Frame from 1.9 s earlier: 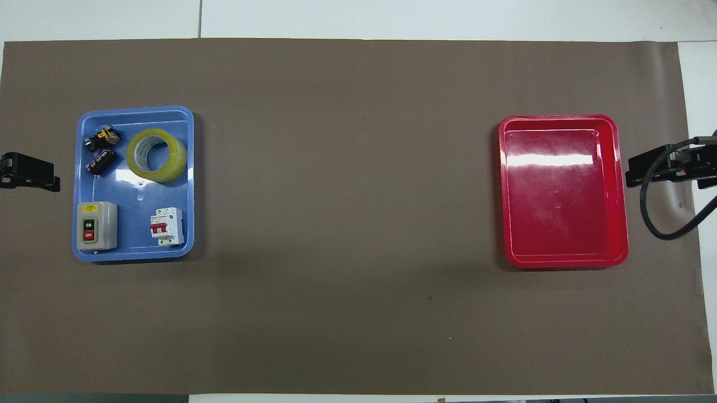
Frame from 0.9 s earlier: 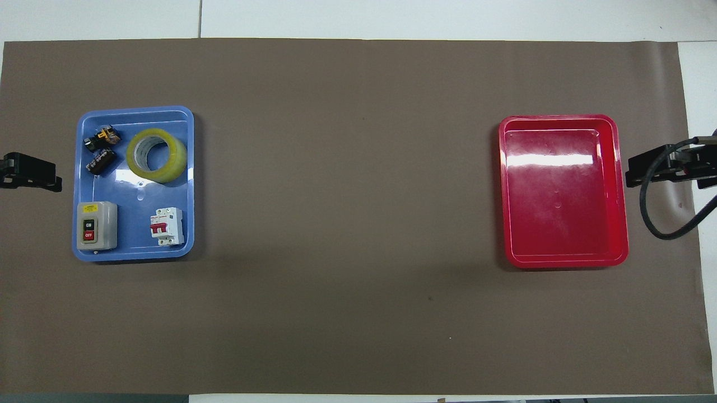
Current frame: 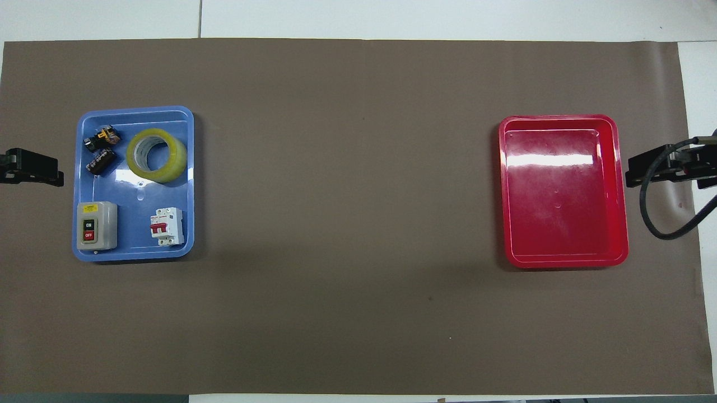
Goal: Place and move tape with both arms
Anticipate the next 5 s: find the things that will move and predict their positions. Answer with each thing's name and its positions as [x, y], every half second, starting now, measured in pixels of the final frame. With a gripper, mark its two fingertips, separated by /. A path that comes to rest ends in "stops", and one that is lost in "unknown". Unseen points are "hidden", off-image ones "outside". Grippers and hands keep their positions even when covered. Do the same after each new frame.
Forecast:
yellow tape roll: [156, 156] [156, 156] [156, 156] [156, 156] [156, 156] [151, 153] [193, 153] [286, 175] [332, 198] [353, 211] [354, 210]
robot's left gripper: [53, 179]/outside [88, 162]/[33, 169] [129, 142]/[84, 147] [141, 140]/[99, 145] [146, 150]/[120, 153] [134, 152]/[125, 153] [154, 153]/[144, 155] [272, 180]/[262, 183] [324, 206]/[314, 209] [339, 211]/[327, 215] [340, 191]/[301, 206]

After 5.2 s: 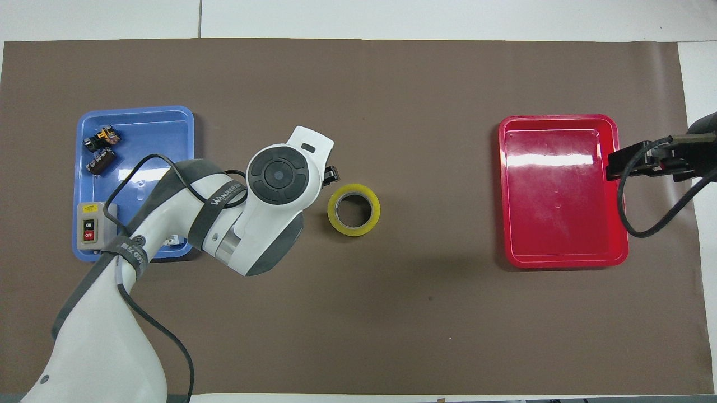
yellow tape roll: [354, 210] [354, 210] [354, 210] [354, 210] [354, 210] [354, 210] [361, 204] [381, 185] [477, 163] [552, 160] [565, 182]
robot's left gripper: [321, 178]/[282, 194] [246, 155]/[201, 167] [162, 149]/[111, 157] [95, 153]/[38, 160] [56, 167]/outside [25, 170]/outside [40, 188]/outside stops
robot's right gripper: [677, 173]/[613, 173] [567, 167]/[511, 175] [441, 172]/[396, 183] [394, 192]/[355, 205] [391, 189]/[355, 204] [392, 195]/[358, 210] [379, 204]/[365, 210] [389, 189]/[380, 192] [500, 156]/[489, 159] [575, 150]/[566, 155] [586, 169]/[578, 174]

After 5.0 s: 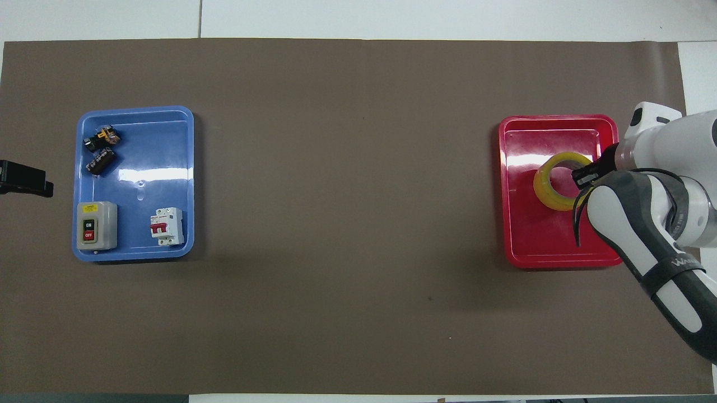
robot's right gripper: [586, 169]/[577, 174] [588, 177]/[580, 181] [581, 185]/[573, 189] [586, 179]/[567, 188] [609, 152]/[567, 165] [636, 151]/[585, 155] [695, 154]/[632, 150] outside/[649, 163] [707, 176]/[640, 165] [697, 174]/[630, 164] [713, 172]/[643, 166]

